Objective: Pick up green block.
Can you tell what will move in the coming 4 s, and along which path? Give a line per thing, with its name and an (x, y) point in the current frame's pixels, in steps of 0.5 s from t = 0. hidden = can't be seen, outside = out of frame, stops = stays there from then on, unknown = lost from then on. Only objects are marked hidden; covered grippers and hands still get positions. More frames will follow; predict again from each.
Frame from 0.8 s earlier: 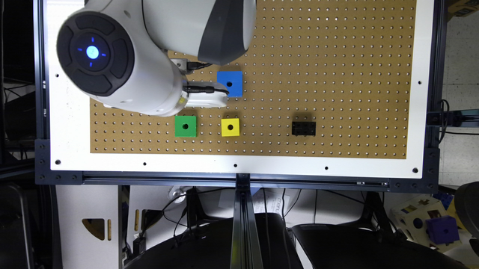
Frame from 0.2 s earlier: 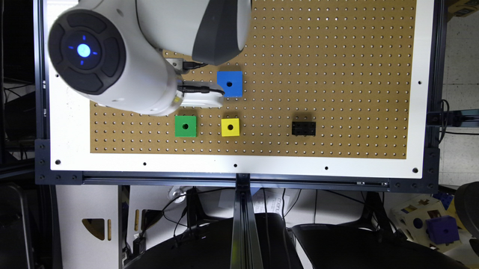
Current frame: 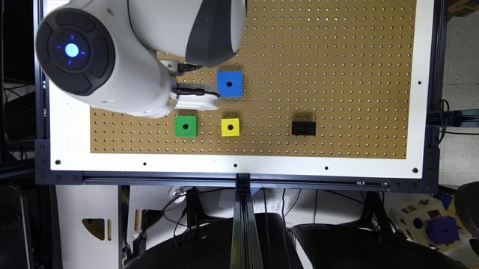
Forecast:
gripper: (179, 105) (178, 117) (180, 120) (183, 120) (185, 125) (187, 129) (186, 129) (184, 129) (175, 128)

